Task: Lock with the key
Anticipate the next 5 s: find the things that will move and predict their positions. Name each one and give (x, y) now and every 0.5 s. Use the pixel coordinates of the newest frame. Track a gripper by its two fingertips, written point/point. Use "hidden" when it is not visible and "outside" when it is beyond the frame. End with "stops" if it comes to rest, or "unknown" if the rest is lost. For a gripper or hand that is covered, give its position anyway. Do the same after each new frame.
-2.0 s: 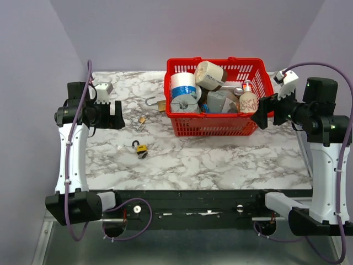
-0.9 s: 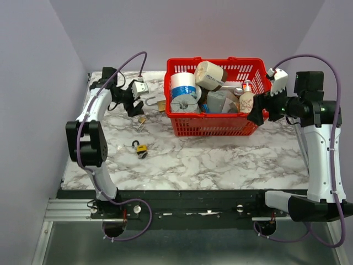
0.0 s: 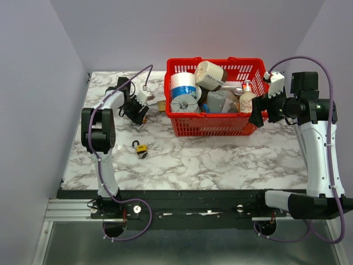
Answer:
small long-shackle brass padlock: (142, 124) (143, 124) (144, 123) (145, 123) (145, 121) hidden (137, 101) (159, 122) (183, 150) (185, 161) (185, 162)
small silver key: hidden hidden hidden hidden hidden hidden (142, 92) (166, 114) (193, 142) hidden hidden
robot's left gripper: (135, 117)/(142, 124) (137, 117)/(144, 122) (142, 115)/(149, 121) (143, 119)/(148, 123) (142, 118)/(147, 122) (142, 119)/(145, 122) (135, 96)/(138, 99) (174, 119)/(174, 123) (191, 149)/(190, 152) (191, 157)/(190, 159) (191, 157)/(190, 159)
robot's right gripper: (250, 120)/(267, 112) (249, 122)/(266, 114) (249, 123)/(266, 115) (250, 123)/(267, 115) (250, 123)/(267, 115) (250, 123)/(267, 115) (248, 120)/(264, 108) (239, 126)/(249, 103) (213, 148)/(212, 123) (198, 154)/(194, 139) (197, 163)/(192, 149)

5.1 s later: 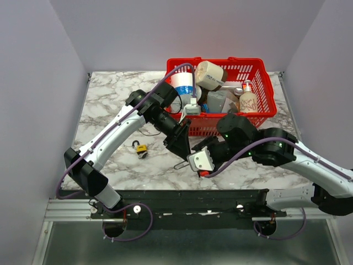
small long-shackle brass padlock: (185, 162) (184, 163) (185, 162) (191, 148) (196, 134) (196, 136) (195, 138) (196, 141) (198, 144) (198, 148) (198, 149)
robot's left gripper: (191, 157)/(190, 160) (191, 157)/(190, 160) (191, 157)/(190, 160) (162, 114)/(169, 127) (169, 120)/(173, 135) (181, 131)/(182, 144) (187, 139)/(187, 142) (189, 143)/(189, 143) (192, 145)/(192, 145) (194, 150)/(194, 150) (194, 151)/(194, 151)
robot's right gripper: (196, 162)/(191, 150) (192, 162)/(189, 155) (191, 157)/(191, 157) (201, 140)/(201, 140) (202, 140)/(202, 140) (201, 141)/(201, 141) (200, 140)/(200, 140) (201, 141)/(201, 141) (201, 144)/(201, 144) (202, 149)/(202, 149) (201, 151)/(201, 151)

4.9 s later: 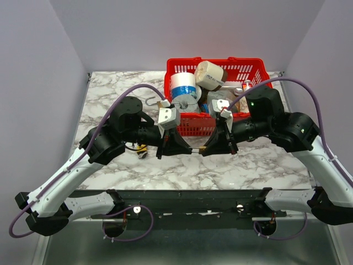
small long-shackle brass padlock: (197, 150) (198, 148) (194, 145) (190, 143) (190, 141) (193, 118) (188, 93) (179, 85) (176, 85) (176, 84) (173, 88)
small silver key: hidden hidden hidden (200, 143) hidden hidden hidden hidden hidden hidden (180, 101)
robot's left gripper: (194, 151)/(194, 151) (196, 150)/(196, 150) (189, 139)/(189, 139) (182, 144)/(182, 144) (185, 142)/(185, 142) (172, 108)/(182, 123) (168, 89)/(178, 88) (172, 89)/(180, 86) (178, 90)/(182, 88) (180, 89)/(182, 88) (174, 91)/(176, 90)
robot's right gripper: (201, 151)/(201, 151) (201, 150)/(201, 150) (198, 146)/(198, 135) (199, 148)/(198, 134) (195, 146)/(194, 140) (196, 128)/(196, 128) (193, 91)/(193, 91) (182, 93)/(182, 93) (179, 92)/(179, 92) (179, 92)/(179, 92) (183, 106)/(192, 94)

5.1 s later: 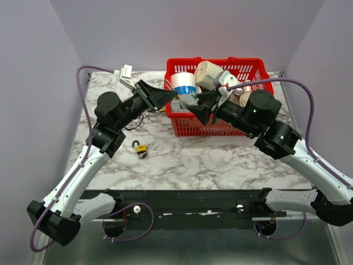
small long-shackle brass padlock: (172, 89) (174, 91) (175, 92) (175, 93) (172, 86) (174, 107) (191, 149) (194, 147) (196, 144) (196, 146) (199, 150)
small silver key: (180, 101) (182, 103) (183, 103) (183, 103) (190, 110) (206, 125) hidden hidden hidden hidden (225, 169)
robot's left gripper: (174, 92)/(176, 91) (176, 93)/(178, 92) (179, 95)/(181, 94) (179, 95)/(181, 94) (172, 78)/(173, 76) (173, 111)/(176, 113) (190, 153)/(192, 158) (199, 153)/(203, 156) (195, 147)/(199, 149) (193, 145)/(197, 147) (197, 156)/(200, 158)
robot's right gripper: (187, 106)/(195, 96) (179, 110)/(185, 101) (180, 106)/(182, 102) (183, 102)/(183, 102) (186, 109)/(186, 109) (217, 129)/(217, 129) (227, 150)/(227, 150) (228, 166)/(228, 166) (228, 171)/(228, 171) (226, 169)/(230, 172) (223, 164)/(237, 172)

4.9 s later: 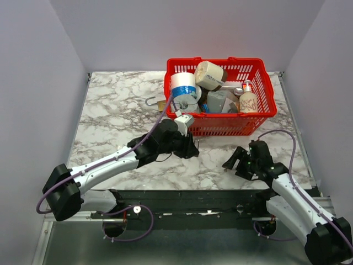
small long-shackle brass padlock: (197, 147) (206, 160) (210, 164) (212, 168) stops
robot's left gripper: (195, 150)/(199, 152) (203, 163)/(206, 166) (209, 166)/(212, 170) (211, 168)/(213, 172) (212, 169)/(214, 172) (212, 167)/(215, 171) (213, 162)/(219, 170) (211, 155)/(217, 164) (165, 108)/(174, 123) (128, 86)/(136, 89) (141, 97)/(150, 96)
robot's right gripper: (224, 165)/(235, 173) (228, 151)/(242, 155) (246, 138)/(264, 140) (247, 138)/(265, 140) (247, 137)/(265, 139) (246, 138)/(264, 140) (245, 138)/(263, 140) (245, 137)/(263, 137) (242, 134)/(260, 131) (239, 134)/(256, 130) (238, 133)/(255, 130)

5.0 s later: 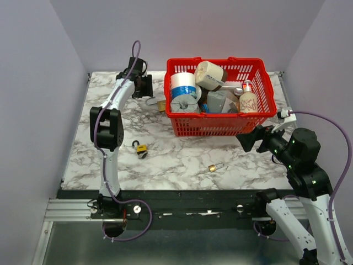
large brass padlock: (158, 104) (158, 104) (153, 107) (144, 113) (134, 120) (131, 123) (130, 123) (130, 123) (130, 123) (129, 123) (126, 126)
robot's left gripper: (141, 97)/(151, 96) (142, 102)/(149, 101) (138, 110)/(139, 110) (114, 122)/(117, 122) (118, 104)/(130, 112) (128, 117)/(139, 125) (132, 119)/(141, 126) (130, 119)/(140, 126) (129, 119)/(139, 126) (129, 120)/(137, 126) (126, 123)/(135, 128)
robot's right gripper: (238, 133)/(255, 130) (238, 134)/(255, 131) (238, 133)/(256, 131) (238, 135)/(255, 132) (235, 136)/(252, 132) (235, 136)/(251, 132) (234, 136)/(251, 132) (234, 136)/(251, 132) (234, 136)/(251, 132) (234, 136)/(251, 132) (229, 137)/(244, 133)

